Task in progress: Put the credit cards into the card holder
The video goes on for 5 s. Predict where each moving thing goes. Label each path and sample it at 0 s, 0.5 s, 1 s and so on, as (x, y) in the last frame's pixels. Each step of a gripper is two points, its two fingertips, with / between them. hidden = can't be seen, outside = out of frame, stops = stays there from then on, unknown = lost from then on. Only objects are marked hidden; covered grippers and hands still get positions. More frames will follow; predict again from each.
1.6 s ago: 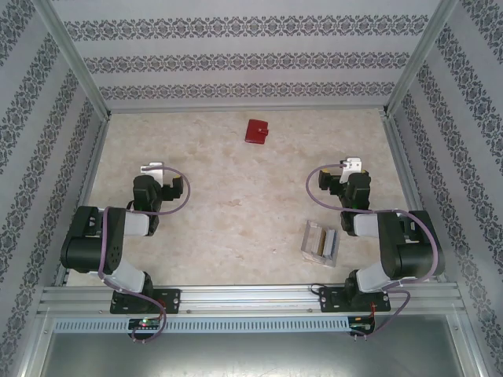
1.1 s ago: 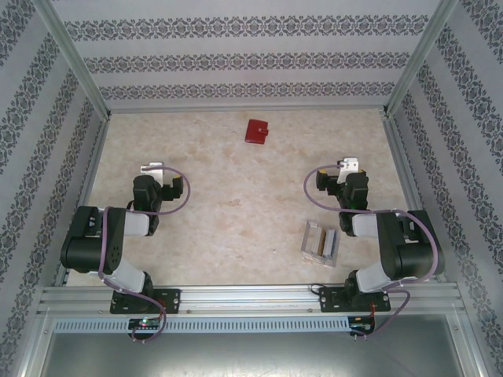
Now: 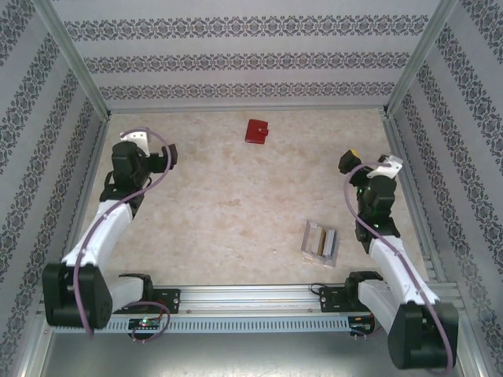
clear plastic tray of cards: (321, 243) (321, 243) (321, 243) (321, 243) hidden hidden hidden (251, 173) stops
robot's left gripper: (142, 149)/(171, 147) (164, 184)/(187, 170) (187, 196)/(215, 193) (180, 197)/(209, 196) (176, 199)/(205, 198) (168, 199)/(198, 197) (161, 203)/(188, 194) (161, 205)/(189, 197) (167, 205)/(194, 196) (172, 200)/(198, 190) (184, 182)/(207, 170)
robot's right gripper: (352, 151)/(377, 164) (297, 191)/(325, 200) (293, 220)/(317, 226) (294, 231)/(309, 236) (306, 237)/(306, 237) (278, 217)/(279, 216) (245, 194)/(245, 194) (235, 171)/(241, 170) (242, 146)/(256, 146) (249, 127)/(269, 129) (254, 144)/(277, 146)

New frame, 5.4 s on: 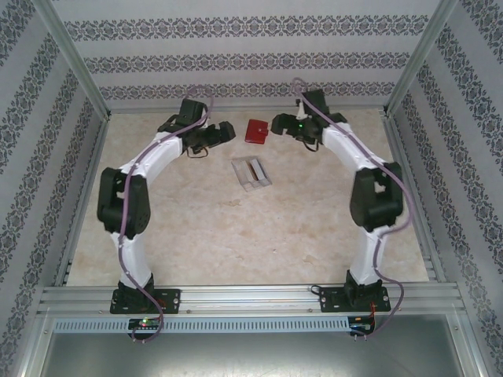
red card holder: (256, 131) (256, 131) (256, 131) (260, 131) (266, 135) (273, 138) (274, 134) (258, 177) (243, 222) (246, 216) (247, 221)
robot's left gripper: (209, 145)/(231, 136) (233, 144)/(250, 138) (242, 138)/(253, 133) (249, 138)/(253, 136) (256, 143)/(256, 143) (264, 145)/(264, 145) (265, 135)/(266, 135) (247, 185)/(247, 185) (236, 226)/(236, 226) (239, 221)/(239, 221) (241, 225)/(241, 225)
robot's right gripper: (275, 128)/(297, 135) (288, 150)/(306, 158) (299, 144)/(316, 153) (301, 143)/(316, 152) (303, 144)/(317, 153) (305, 152)/(320, 161) (307, 162)/(322, 170) (281, 186)/(299, 186) (263, 222)/(275, 222) (251, 221)/(264, 223) (251, 219)/(262, 221)

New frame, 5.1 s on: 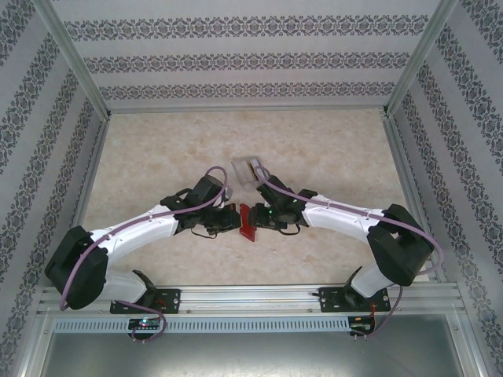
red card holder: (248, 222) (260, 225) (261, 226) (263, 226) (266, 227) (269, 229) (266, 229) (265, 229) (266, 229) (262, 228) (259, 227)
robot's left gripper: (241, 225)/(241, 225) (240, 226)/(240, 226) (240, 234)/(251, 231) (251, 237)/(259, 235) (252, 235)/(252, 235) (243, 237)/(256, 235) (248, 236)/(262, 232) (255, 235)/(261, 233) (257, 233)/(257, 233) (254, 233)/(254, 233) (252, 231)/(252, 231)
robot's right gripper: (252, 221)/(262, 223) (263, 221)/(264, 221) (265, 224)/(266, 224) (263, 220)/(264, 221) (265, 221)/(265, 221) (272, 223)/(272, 223) (268, 222)/(268, 222) (267, 226)/(268, 226) (268, 222)/(274, 225) (259, 226)/(268, 227) (268, 222)/(269, 222)

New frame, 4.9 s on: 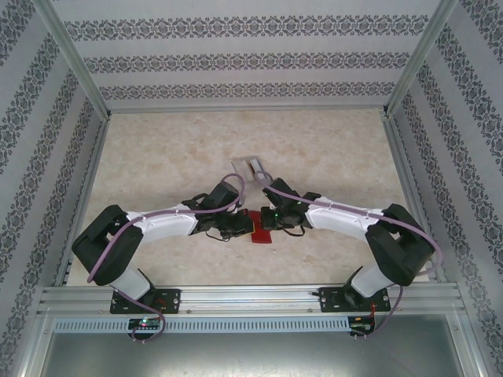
red card holder: (259, 227) (257, 228) (254, 229) stops
robot's left gripper: (253, 231)/(253, 231) (243, 236)/(255, 233) (241, 232)/(259, 229) (235, 234)/(248, 233) (235, 234)/(235, 233) (235, 236)/(236, 236) stops
robot's right gripper: (265, 223)/(265, 223) (279, 224)/(280, 224) (265, 218)/(265, 218) (263, 219)/(263, 219) (266, 228)/(277, 230) (266, 229)/(273, 231) (265, 232)/(270, 233) (264, 233)/(267, 234) (263, 231)/(268, 232) (263, 234)/(269, 236) (261, 235)/(265, 236)

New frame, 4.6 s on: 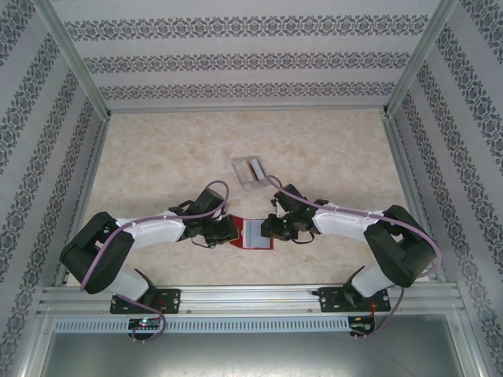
robot's left gripper: (237, 237)/(237, 237) (237, 238)/(237, 237) (237, 238)/(237, 237) (237, 238)/(237, 237) (234, 238)/(240, 236) (227, 231)/(236, 227) (232, 229)/(232, 229) (230, 230)/(233, 229) (226, 231)/(237, 227) (226, 229)/(238, 224) (229, 229)/(237, 225)
robot's right gripper: (263, 234)/(269, 236) (261, 235)/(264, 235) (257, 233)/(261, 234) (255, 232)/(261, 233) (251, 230)/(256, 231) (248, 227)/(251, 228) (244, 225)/(248, 226) (245, 229)/(247, 229) (241, 230)/(251, 233) (238, 226)/(252, 231) (239, 225)/(252, 230)

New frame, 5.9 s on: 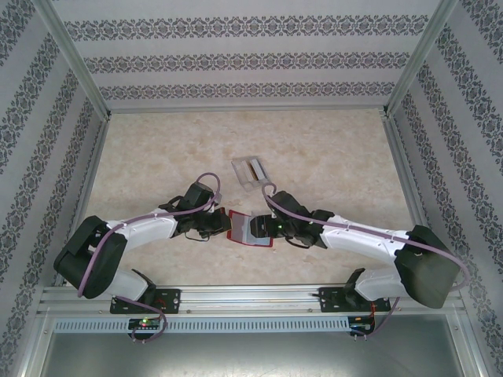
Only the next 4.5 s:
clear plastic tray of cards: (251, 173) (251, 173) (251, 173) (251, 173) (251, 173) (251, 173) (258, 171) (260, 168) (264, 165) (268, 163)
robot's left gripper: (231, 227)/(231, 227) (231, 228)/(231, 228) (226, 231)/(231, 229) (227, 232)/(232, 229) (226, 232)/(231, 229) (226, 232)/(231, 230) (226, 232)/(231, 230) (225, 233)/(231, 230) (221, 232)/(231, 229) (225, 230)/(230, 228)
robot's right gripper: (254, 227)/(270, 226) (235, 225)/(244, 224) (259, 231)/(269, 233) (260, 209)/(273, 210) (244, 173)/(261, 169) (251, 172)/(267, 166) (260, 166)/(271, 160) (265, 163)/(266, 162) (264, 164)/(265, 164) (275, 201)/(275, 201)

